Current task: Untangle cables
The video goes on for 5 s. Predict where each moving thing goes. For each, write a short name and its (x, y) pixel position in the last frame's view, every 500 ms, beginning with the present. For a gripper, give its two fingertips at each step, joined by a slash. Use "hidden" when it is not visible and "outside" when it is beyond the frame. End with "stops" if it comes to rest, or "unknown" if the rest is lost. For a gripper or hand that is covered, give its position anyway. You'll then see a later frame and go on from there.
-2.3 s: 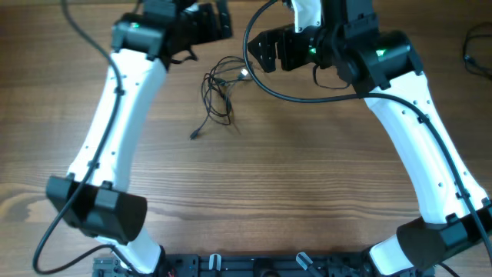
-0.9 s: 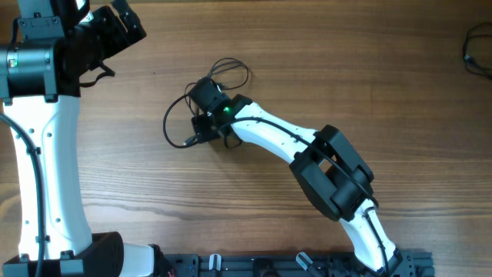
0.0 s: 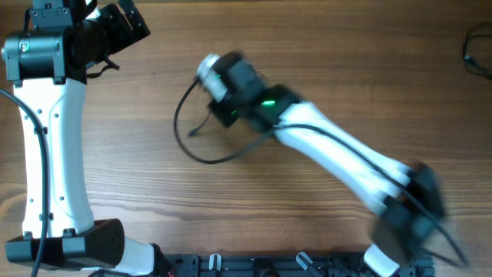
thick black USB cable: (232, 100) (271, 111) (276, 105) (279, 103) (285, 101) (287, 100) (288, 100) (289, 100) (297, 101) (304, 102) (304, 101)
thin black USB cable: (234, 94) (274, 93) (282, 84) (287, 82) (295, 78) (296, 78) (296, 78) (297, 78) (305, 79) (313, 79) (312, 78)
robot's left gripper: (102, 42)/(142, 20) (181, 61)/(209, 44) (212, 80)/(247, 75) (209, 101)/(243, 97) (231, 106)/(264, 101) (233, 97)/(266, 94) (233, 96)/(266, 94) (233, 92)/(266, 90) (243, 99)/(274, 95) (259, 97)/(277, 94) (263, 92)/(285, 87)
robot's right gripper: (216, 98)/(216, 98) (294, 43)/(294, 43) (305, 39)/(305, 39) (314, 36)/(314, 36) (335, 21)/(335, 21) (335, 23)/(335, 23) (331, 24)/(331, 24) (326, 25)/(326, 25) (326, 29)/(326, 29) (325, 33)/(326, 33) (326, 37)/(326, 37)

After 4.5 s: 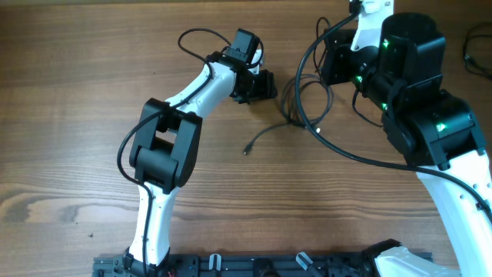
thick black USB cable: (304, 102) (304, 101) (306, 102) (310, 107) (295, 103) (212, 75) (136, 55) (125, 58) (174, 59) (220, 94) (223, 96)
thin black USB cable: (313, 79) (312, 78) (313, 80) (315, 83) (308, 79) (271, 62) (241, 52) (238, 60) (241, 84) (250, 114) (250, 115)
robot's left gripper: (259, 97)/(277, 94) (263, 92)/(284, 87) (271, 87)/(293, 84) (293, 111)/(315, 106) (291, 92)/(291, 92) (170, 71)/(170, 71) (70, 65)/(71, 65) (9, 56)/(9, 56) (174, 34)/(174, 34) (115, 49)/(148, 23) (96, 59)/(131, 31)
robot's right gripper: (325, 33)/(326, 33) (326, 37)/(326, 37) (326, 38)/(326, 38) (326, 38)/(326, 38) (326, 41)/(327, 41) (387, 45)/(387, 45) outside outside (385, 48)/(385, 48) (252, 75)/(286, 72) (201, 76)/(224, 78)

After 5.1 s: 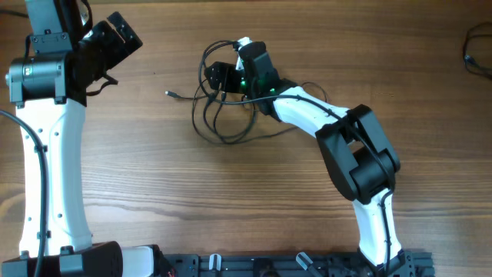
thick black USB cable: (224, 96) (224, 96) (224, 95) (246, 85) (271, 75) (347, 79) (451, 83) (486, 93) (487, 106) (485, 117) (477, 121)
thin black USB cable: (250, 115) (250, 115) (250, 115) (259, 112) (269, 108) (219, 107) (150, 106) (134, 104) (144, 101) (152, 99) (153, 100)
robot's left gripper: (96, 60)/(132, 32) (97, 64)/(133, 36) (97, 65)/(133, 38) (124, 66)/(157, 42) (217, 70)/(243, 87) (248, 86)/(248, 86) (84, 34)/(84, 34) (53, 23)/(53, 23) (113, 14)/(113, 14) (116, 25)/(116, 25) (117, 28)/(117, 28)
robot's right gripper: (206, 71)/(229, 74) (220, 64)/(243, 71) (228, 69)/(229, 69) (280, 21)/(280, 21) (307, 32)/(307, 32) (307, 32)/(307, 32) outside outside outside outside outside

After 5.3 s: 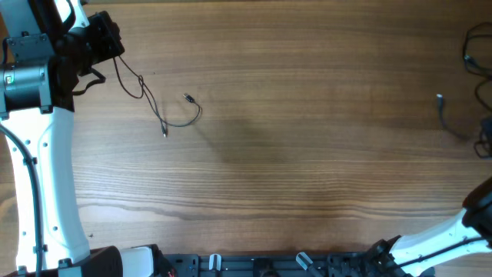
thick black USB cable: (473, 123) (477, 124) (485, 137) (489, 139) (489, 137) (489, 133) (488, 129) (481, 125) stops
thin black USB cable: (153, 100) (153, 100) (153, 100) (153, 100) (154, 99) (154, 98) (154, 96) (155, 95) (166, 87) (202, 90) (347, 107)
robot's left gripper: (117, 28)/(117, 28) (118, 29)/(118, 29) (118, 29)/(118, 29) (117, 28)/(117, 28) (117, 28)/(117, 28) (119, 23)/(119, 23) (119, 22)/(119, 22) (118, 21)/(118, 21) (133, 17)/(133, 17) (216, 9)/(216, 9) (210, 13)/outside
robot's right gripper: outside (457, 110)/(457, 110) outside outside outside outside outside outside (434, 19)/(434, 19) (224, 94)/(249, 65) (256, 64)/(257, 64)

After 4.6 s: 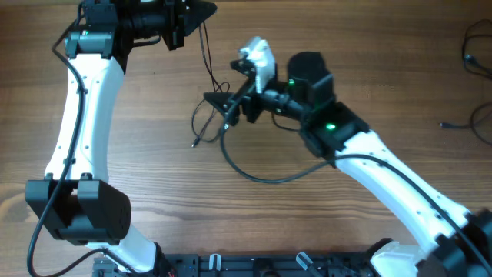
thin black USB cable: (211, 91) (381, 111) (470, 153) (475, 166) hidden hidden (489, 148) hidden hidden hidden hidden
robot's left gripper: (216, 9)/(216, 9) (182, 0)/outside outside (146, 7)/(194, 8) (149, 12)/(197, 14) (154, 15)/(201, 18) (154, 18)/(201, 22) stops
robot's right gripper: (207, 94)/(232, 64) (302, 32)/(303, 31) outside outside (488, 135)/(488, 135) outside outside outside (391, 42)/(438, 24) (352, 35)/(402, 5) (370, 7)/outside

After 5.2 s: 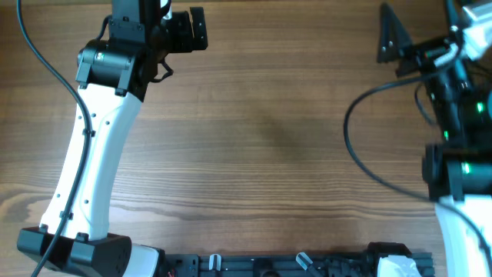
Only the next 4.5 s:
robot's left gripper: (156, 22)/(201, 20) (156, 22)/(202, 20) (156, 22)/(202, 20) (156, 22)/(202, 20) (156, 22)/(201, 20) outside (123, 119)/(173, 129) (132, 141)/(174, 144) (136, 145)/(176, 148) (136, 145)/(176, 148)
robot's right gripper: (389, 9)/outside (413, 113)/(462, 117) (382, 131)/(421, 138) (363, 140)/(406, 140) (359, 141)/(403, 139) stops

